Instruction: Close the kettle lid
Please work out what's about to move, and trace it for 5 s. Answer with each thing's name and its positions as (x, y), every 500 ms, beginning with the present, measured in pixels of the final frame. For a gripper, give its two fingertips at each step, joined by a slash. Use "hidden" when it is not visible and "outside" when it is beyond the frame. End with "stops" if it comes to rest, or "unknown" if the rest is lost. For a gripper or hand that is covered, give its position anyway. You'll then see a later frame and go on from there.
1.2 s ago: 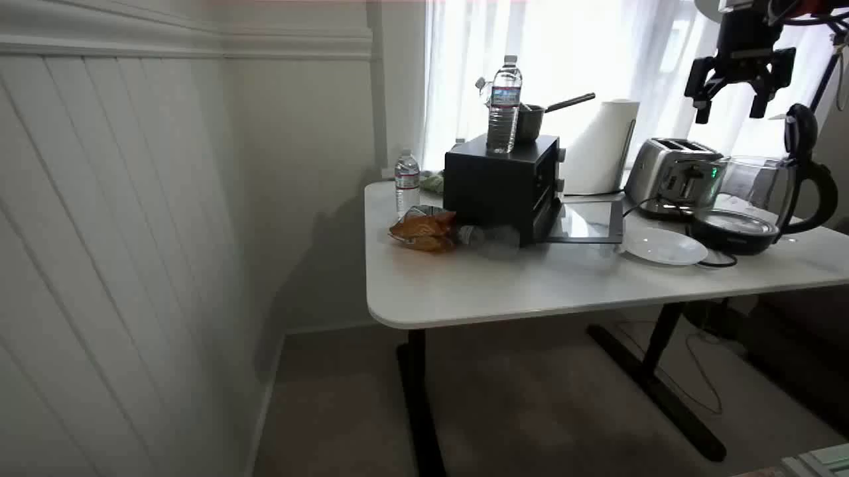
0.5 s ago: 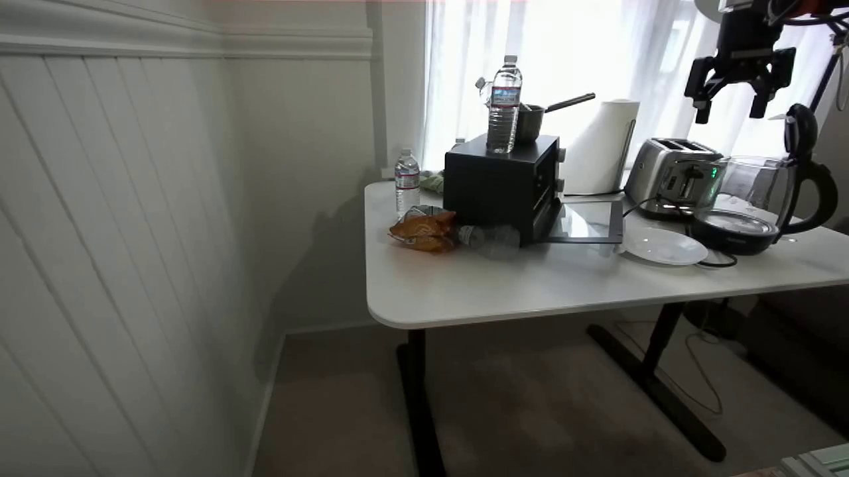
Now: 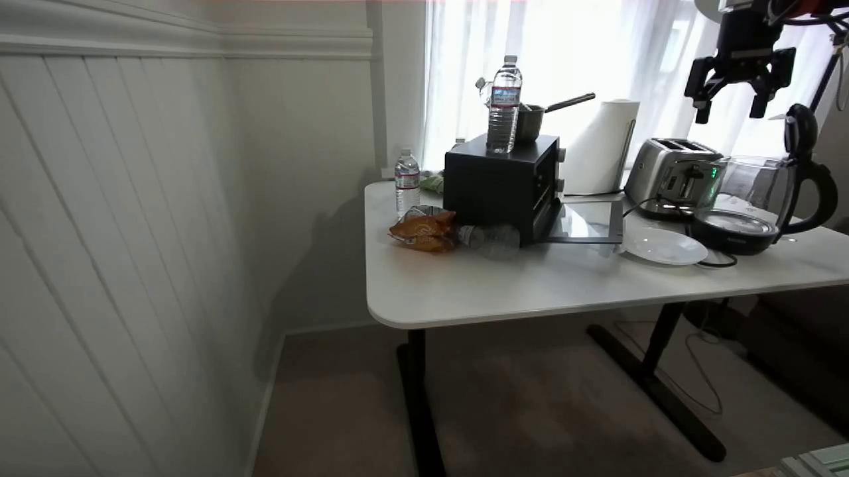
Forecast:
black kettle lid: (800, 133) (800, 133) (800, 133) (800, 133) (800, 133) (800, 133) (797, 133) (783, 141) (769, 152) (763, 159) (763, 159)
gripper: (756, 117)/(704, 123) (756, 117)/(704, 123) (764, 117)/(711, 122) (834, 92)/(771, 94) outside/(820, 72) (831, 89)/(826, 88) (811, 110)/(811, 110) (787, 121)/(786, 121) (768, 143)/(768, 143) (759, 151)/(758, 150) (744, 113)/(743, 112)

